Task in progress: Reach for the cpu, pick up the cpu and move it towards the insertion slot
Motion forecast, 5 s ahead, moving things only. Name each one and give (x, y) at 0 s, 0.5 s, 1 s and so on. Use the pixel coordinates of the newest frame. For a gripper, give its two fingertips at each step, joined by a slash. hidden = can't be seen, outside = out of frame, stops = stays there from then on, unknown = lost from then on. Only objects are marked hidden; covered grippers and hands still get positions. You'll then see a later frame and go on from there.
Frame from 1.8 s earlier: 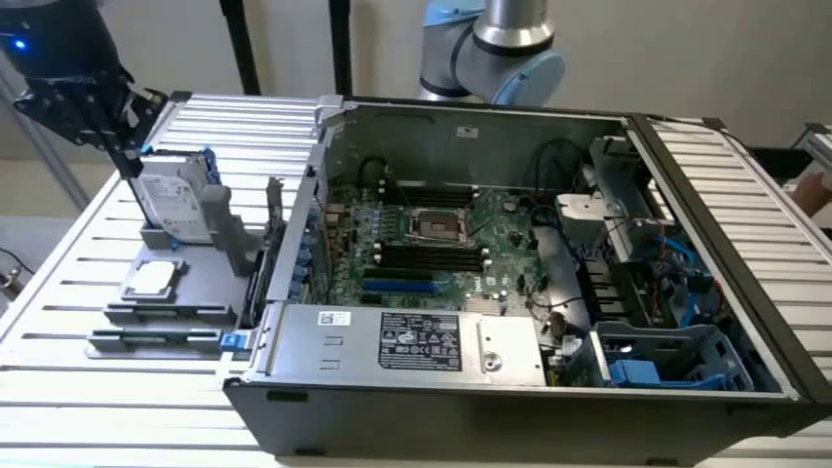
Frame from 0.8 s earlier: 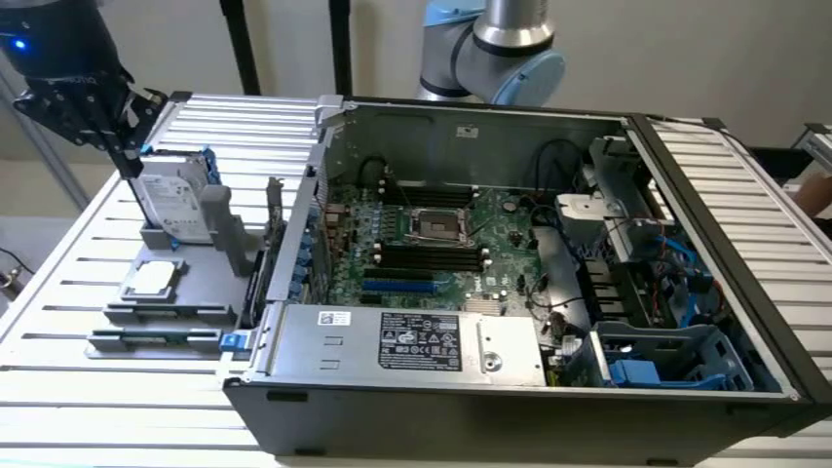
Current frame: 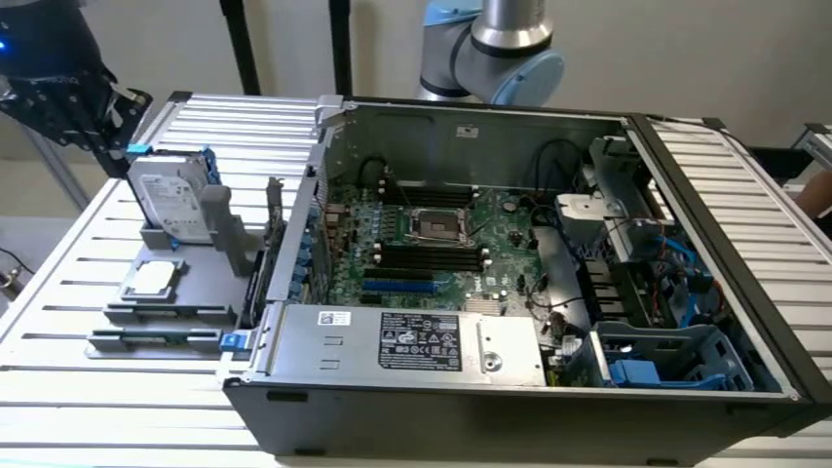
black two-finger gripper: (114, 175)/(122, 174) (108, 175)/(117, 174) (99, 175)/(120, 175) (90, 173)/(129, 175) (85, 176)/(132, 179) (84, 182)/(135, 183) (86, 190)/(138, 192) (89, 198)/(141, 200) (92, 205)/(143, 208) (94, 213)/(145, 216) (98, 220)/(148, 222)

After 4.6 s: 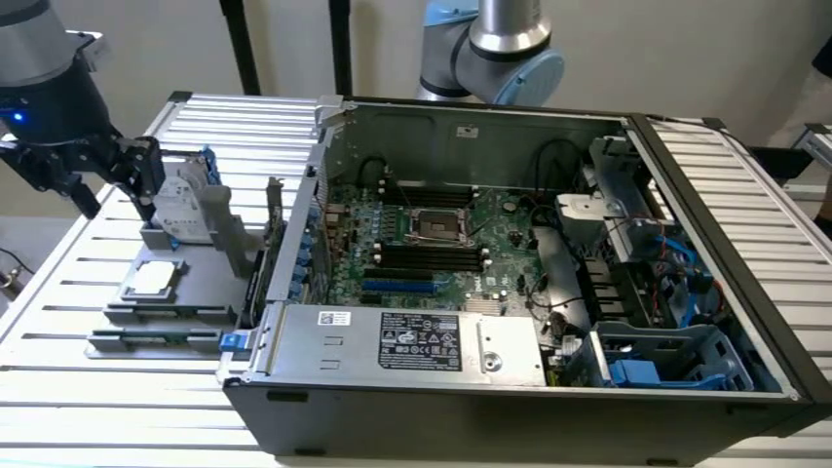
black two-finger gripper: (95, 214)/(146, 217) (98, 221)/(149, 224) (101, 228)/(152, 230) (105, 233)/(155, 236) (108, 239)/(157, 241) (110, 244)/(160, 247) (114, 251)/(162, 253) (117, 257)/(165, 258) (120, 261)/(167, 263) (122, 265)/(170, 267) (125, 270)/(172, 272)

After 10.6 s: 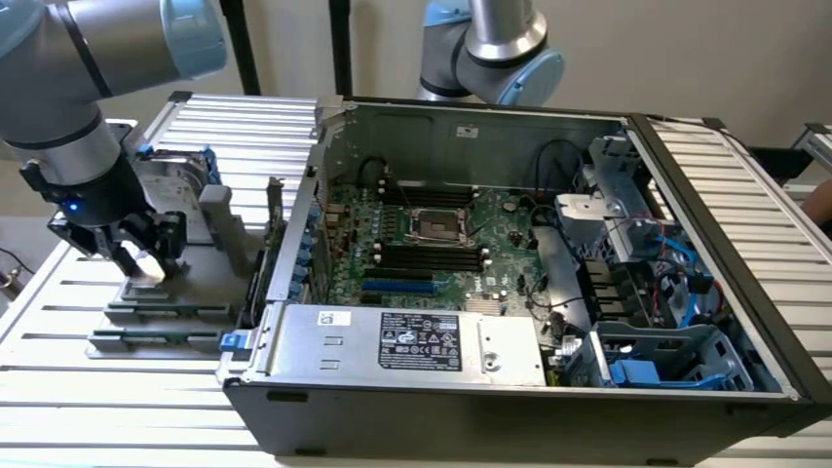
silver square CPU: (148, 272) (144, 260) (139, 248) (136, 234) (134, 218) (139, 206) (149, 192) (161, 175) (179, 166) (199, 160) (223, 158)
black two-finger gripper: (134, 272)/(170, 272) (129, 261)/(166, 260) (124, 250)/(161, 249) (120, 238)/(159, 237) (117, 224)/(159, 224) (121, 209)/(163, 210) (128, 193)/(173, 194) (138, 175)/(187, 178) (155, 165)/(205, 168) (175, 159)/(226, 162) (199, 159)/(249, 162)

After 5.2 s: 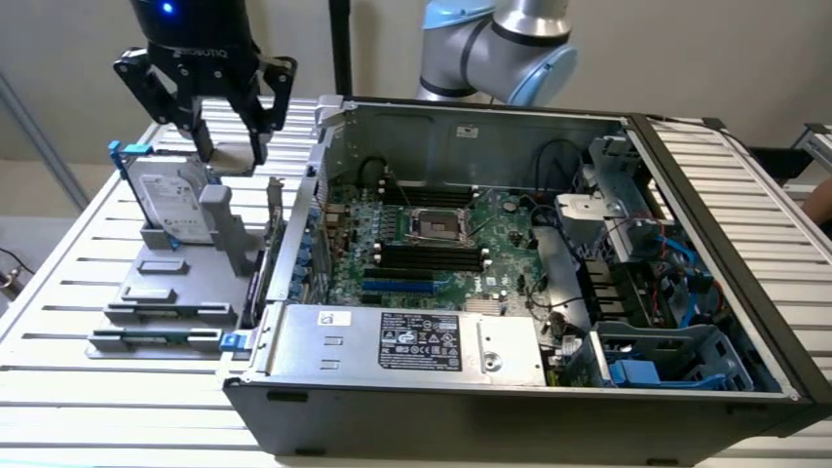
silver square CPU: (233, 157) (256, 157) (280, 157) (303, 157) (326, 157) (349, 156) (372, 155) (392, 154) (406, 151) (419, 147) (431, 143)
black two-finger gripper: (208, 159)/(259, 161) (231, 159)/(282, 161) (255, 159)/(305, 161) (278, 159)/(329, 161) (301, 159)/(352, 161) (324, 159)/(374, 161) (348, 159)/(397, 161) (368, 158)/(416, 160) (383, 155)/(429, 157) (397, 151)/(442, 153) (409, 147)/(453, 149)

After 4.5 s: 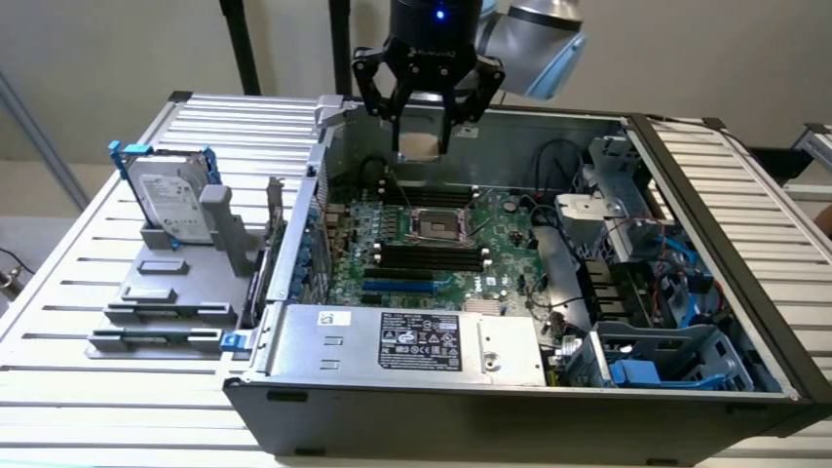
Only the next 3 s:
silver square CPU: (419, 147) (431, 143) (441, 139) (449, 135) (451, 133) stops
black two-finger gripper: (397, 151)/(442, 153) (409, 147)/(453, 149) (419, 143)/(463, 145) (428, 139)/(469, 142) (431, 136)/(472, 139) stops

